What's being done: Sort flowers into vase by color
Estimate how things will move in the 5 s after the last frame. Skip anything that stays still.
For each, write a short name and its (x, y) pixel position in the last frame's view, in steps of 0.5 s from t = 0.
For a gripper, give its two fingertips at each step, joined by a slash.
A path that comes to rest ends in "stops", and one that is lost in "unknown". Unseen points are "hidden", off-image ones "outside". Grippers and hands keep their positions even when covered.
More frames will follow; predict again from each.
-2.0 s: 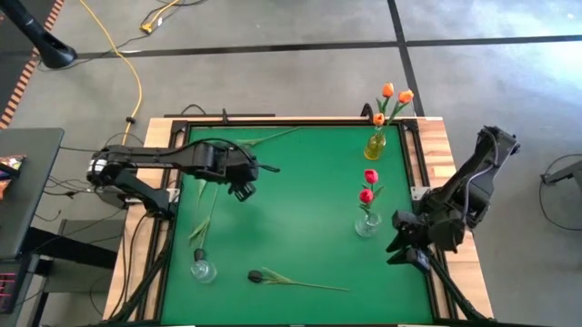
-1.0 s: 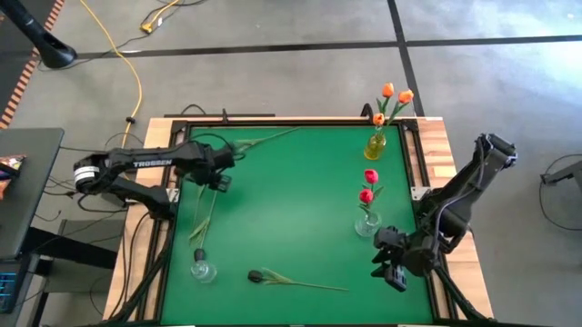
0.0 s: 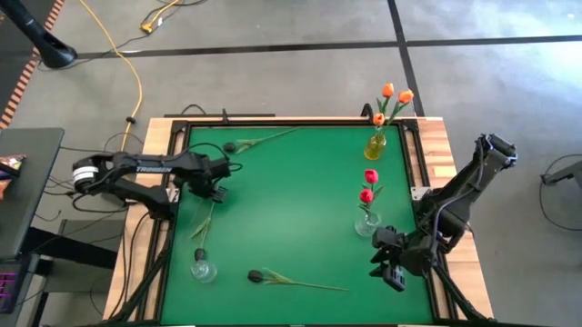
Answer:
red tulip: (202, 191) (243, 136) (281, 106) (313, 130) (343, 165) (373, 201) (383, 209) (383, 205) (378, 203) (376, 214) (376, 219)
robot's left gripper: (204, 194)/(204, 194) (233, 155)/(233, 155) (288, 118)/(288, 118) (317, 152)/(317, 152) (353, 197)/(353, 197) (384, 219)/(384, 219) (386, 212)/(386, 212) (383, 210)/(383, 210) (378, 205)/(379, 206) (375, 210)/(376, 223) (354, 221)/(353, 234)
robot's right gripper: (371, 275)/(372, 263) (373, 277)/(374, 264) (379, 270)/(379, 258) (388, 249)/(388, 238) (394, 240)/(394, 228) (399, 239)/(398, 227) (406, 242)/(403, 229) (406, 242)/(403, 230) (405, 241)/(402, 228) (402, 238)/(400, 226) (399, 235)/(398, 223)

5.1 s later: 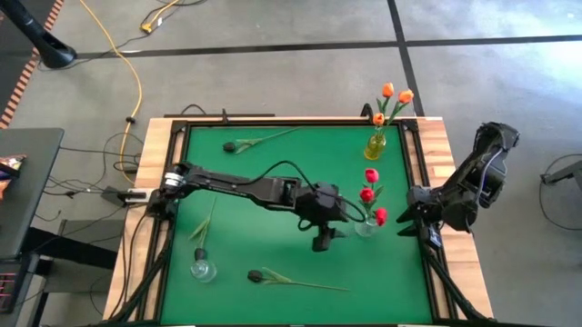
black tulip: (206, 226) (206, 226) (206, 226) (206, 226) (215, 217) (231, 201) (247, 185) (263, 180) (280, 178) stops
robot's left gripper: (346, 222)/(345, 235) (287, 208)/(286, 221) (236, 179)/(241, 190) (209, 200)/(219, 204) (209, 206)/(217, 210) (218, 205)/(218, 205) (252, 170)/(252, 170) (284, 153)/(284, 153) stops
robot's right gripper: (398, 234)/(398, 222) (396, 232)/(396, 220) (395, 230)/(395, 218) (392, 226)/(393, 214) (389, 221)/(391, 210) (388, 220)/(390, 208) (385, 226)/(384, 213) (373, 245)/(365, 228) (372, 232)/(366, 215) (390, 239)/(386, 223) (387, 208)/(385, 192)

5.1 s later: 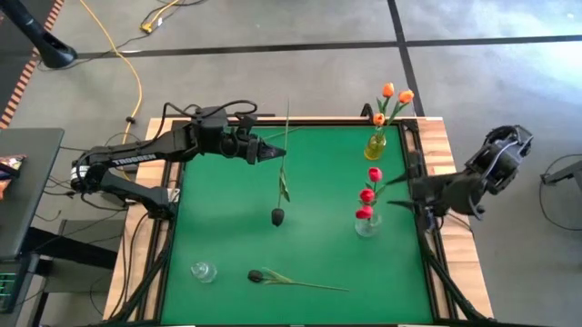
black tulip: (283, 177) (293, 172) (300, 180) (306, 189) (306, 193) (306, 195) (312, 180) (319, 151) (306, 149) (300, 151) (300, 149)
robot's left gripper: (286, 153)/(286, 153) (287, 130)/(287, 130) (297, 151)/(297, 151) (305, 155)/(305, 155) (306, 157)/(306, 157) (307, 161)/(306, 160) (287, 134)/(287, 139) (284, 145)/(285, 160) (299, 159)/(299, 173) (299, 161)/(300, 174) (299, 168)/(299, 170)
robot's right gripper: (387, 203)/(385, 186) (367, 158)/(370, 144) (323, 158)/(322, 149) (308, 173)/(305, 167) (304, 173)/(302, 170) (302, 175)/(302, 175) (306, 169)/(306, 168) (316, 142)/(316, 141) (298, 160)/(298, 159) (294, 166)/(294, 165) (294, 167)/(294, 165)

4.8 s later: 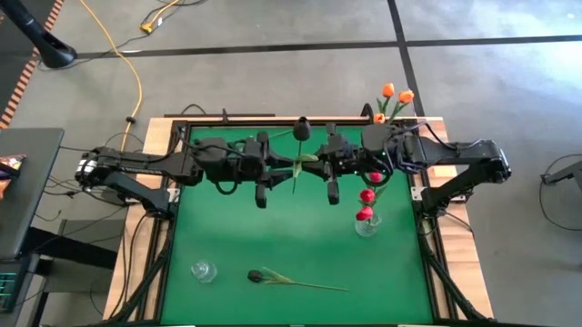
black tulip: (300, 151) (300, 146) (271, 149) (205, 231) (186, 242) (181, 246) (186, 249) (196, 252) stops
robot's left gripper: (299, 165)/(299, 172) (299, 169)/(299, 169) (270, 176)/(270, 176) (216, 249)/(216, 249) (194, 260)/(194, 260) (189, 259)/(189, 259) (188, 263)/(188, 263) (196, 265)/(196, 265) (202, 262)/(198, 266) (197, 267)/(193, 271) (200, 226)/(198, 231)
robot's right gripper: (294, 166)/(294, 165) (295, 171)/(295, 164) (305, 182)/(306, 161) (310, 184)/(310, 163) (309, 182)/(310, 163) (307, 176)/(310, 160) (306, 174)/(309, 158) (306, 171)/(310, 156) (306, 169)/(310, 154) (306, 174)/(309, 158) (308, 185)/(309, 166)

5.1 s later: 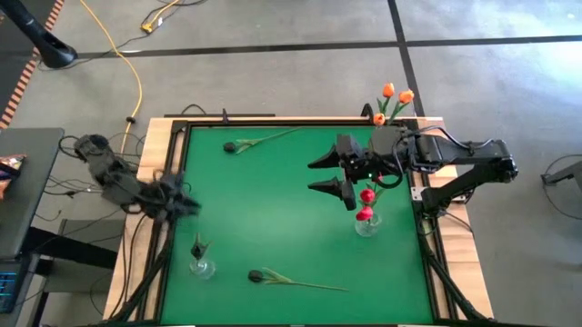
black tulip: (253, 142) (253, 142) (253, 142) (253, 142) (253, 141) (254, 138) (256, 134) (224, 135) (192, 136) (188, 139) (203, 143)
robot's left gripper: (202, 210)/(200, 215) (227, 180)/(228, 185) (262, 127)/(265, 131) (261, 132)/(265, 138) (262, 132)/(266, 141) (258, 142)/(261, 149) (262, 132)/(262, 132) (249, 116)/(249, 116) (208, 116)/(208, 116) (180, 128)/(181, 129) (212, 125)/(212, 126)
robot's right gripper: (309, 186)/(309, 167) (311, 194)/(311, 174) (312, 196)/(312, 177) (315, 201)/(314, 181) (317, 202)/(316, 183) (316, 199)/(316, 180) (316, 199)/(316, 180) (317, 201)/(316, 180) (305, 198)/(300, 172) (276, 179)/(274, 159) (266, 149)/(267, 132)

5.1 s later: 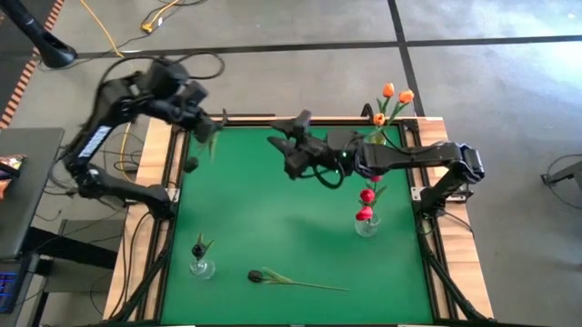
black tulip: (206, 144) (234, 151) (245, 156) (247, 158) (248, 159) (249, 161) (245, 130) (261, 95) (266, 80) (257, 91) (252, 96)
robot's left gripper: (220, 129)/(221, 129) (249, 144)/(250, 145) (260, 145)/(260, 145) (261, 150)/(261, 151) (261, 147)/(262, 149) (261, 125)/(262, 134) (242, 82)/(246, 94) (186, 54)/(195, 67) (223, 82)/(225, 94) (263, 106)/(263, 119) (265, 105)/(266, 118)
robot's right gripper: (268, 140)/(268, 124) (277, 128)/(273, 114) (280, 133)/(274, 120) (280, 131)/(276, 123) (277, 131)/(277, 130) (278, 131)/(278, 131) (278, 120)/(278, 120) (281, 115)/(281, 114) (280, 104)/(280, 104) (273, 121)/(273, 121) (272, 123)/(272, 122)

